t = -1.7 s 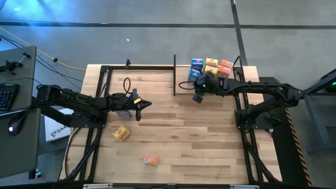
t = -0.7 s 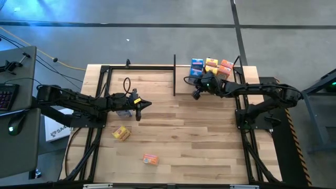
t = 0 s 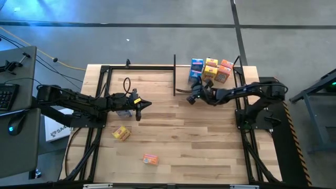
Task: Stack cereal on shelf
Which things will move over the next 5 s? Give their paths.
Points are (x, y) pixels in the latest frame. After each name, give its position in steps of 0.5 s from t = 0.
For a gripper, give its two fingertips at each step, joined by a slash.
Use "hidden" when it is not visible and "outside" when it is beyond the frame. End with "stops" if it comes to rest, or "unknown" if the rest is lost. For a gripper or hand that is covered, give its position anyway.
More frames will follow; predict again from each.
robot's left gripper: (152, 103)/(152, 104) (152, 103)/(152, 104) (152, 103)/(152, 104) (152, 103)/(152, 104) (152, 103)/(152, 104) (153, 101)/(153, 101) (147, 108)/(148, 110) (124, 108)/(127, 116) (121, 102)/(124, 112) (121, 105)/(123, 114) (124, 108)/(125, 113)
robot's right gripper: (193, 87)/(193, 86) (193, 84)/(194, 84) (191, 83)/(191, 83) (191, 81)/(191, 80) (185, 92)/(185, 92) (182, 105)/(182, 105) (187, 110)/(187, 110) (189, 111)/(189, 111) stops

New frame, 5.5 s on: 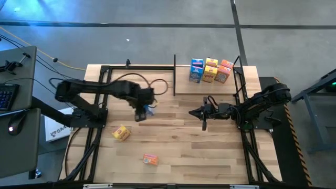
blue cereal box: (146, 110) (168, 111) (175, 107) (176, 107) (175, 108) (175, 108) (174, 108) (173, 108) (173, 108) (173, 108) (181, 101)
robot's left gripper: (143, 106)/(144, 111) (166, 106)/(166, 112) (172, 103)/(172, 108) (173, 103)/(173, 108) (175, 100)/(175, 110) (174, 98)/(174, 108) (160, 97)/(160, 107) stops
robot's right gripper: (189, 113)/(189, 113) (189, 113)/(189, 113) (189, 113)/(189, 113) (189, 113)/(189, 113) (189, 111)/(189, 111) (188, 114)/(189, 107) (176, 114)/(178, 104) (173, 110)/(174, 100) (173, 109)/(174, 103) (174, 109)/(175, 104) (183, 103)/(183, 98)

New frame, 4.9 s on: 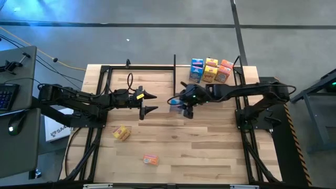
blue cereal box: (177, 106) (195, 83) (195, 79) (196, 80) (197, 81) (196, 81) stops
robot's left gripper: (157, 98)/(158, 107) (157, 98)/(158, 107) (157, 99)/(158, 108) (157, 99)/(158, 108) (157, 99)/(158, 108) (157, 99)/(158, 108) (157, 99)/(158, 108) (157, 101)/(157, 106) (157, 105)/(157, 106) (154, 112)/(154, 114) (121, 122)/(127, 129)
robot's right gripper: (178, 106)/(179, 101) (195, 87)/(197, 82) (195, 81)/(196, 76) (194, 81)/(197, 74) (204, 84)/(207, 78) (203, 83)/(203, 82) (203, 77)/(204, 77) (196, 84)/(196, 84) (192, 86)/(192, 86) (191, 98)/(191, 98) (191, 101)/(191, 101)

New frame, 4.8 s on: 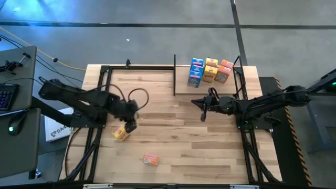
yellow cereal box: (121, 133) (121, 133) (121, 133) (127, 130) (142, 120) (164, 112) (167, 114) stops
robot's left gripper: (134, 117)/(137, 123) (115, 124)/(123, 132) (114, 129)/(122, 136) (119, 131)/(123, 135) (135, 118)/(138, 122) (157, 110)/(158, 114) (166, 112)/(167, 117) (165, 112)/(166, 116) (165, 110)/(166, 118) (165, 106)/(165, 117) (163, 105)/(163, 116)

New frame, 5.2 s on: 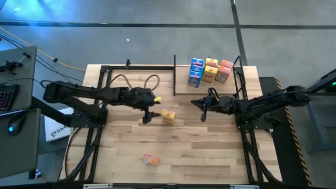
robot's left gripper: (160, 104)/(161, 115) (153, 110)/(154, 120) (154, 114)/(154, 121) (157, 114)/(157, 115) (155, 106)/(155, 106) stops
robot's right gripper: (191, 102)/(191, 102) (190, 104)/(192, 99) (190, 103)/(193, 96) (190, 101)/(191, 98) (186, 106)/(187, 100) (180, 109)/(183, 99) (180, 111)/(182, 101) (178, 110)/(182, 99) (172, 114)/(175, 103) (169, 119)/(172, 109) (167, 120)/(171, 110)

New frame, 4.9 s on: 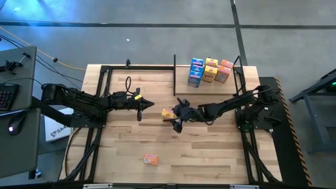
yellow cereal box: (169, 117) (169, 117) (174, 113) (190, 102) (211, 88) (208, 83) (207, 82) stops
robot's right gripper: (168, 120)/(171, 110) (168, 119)/(170, 113) (169, 117)/(170, 112) (200, 102)/(202, 97) (211, 90)/(213, 86) (207, 85)/(209, 81) (206, 83)/(210, 77) (210, 81)/(214, 75) (215, 81)/(215, 81) (214, 80)/(215, 79) (205, 84)/(206, 84)

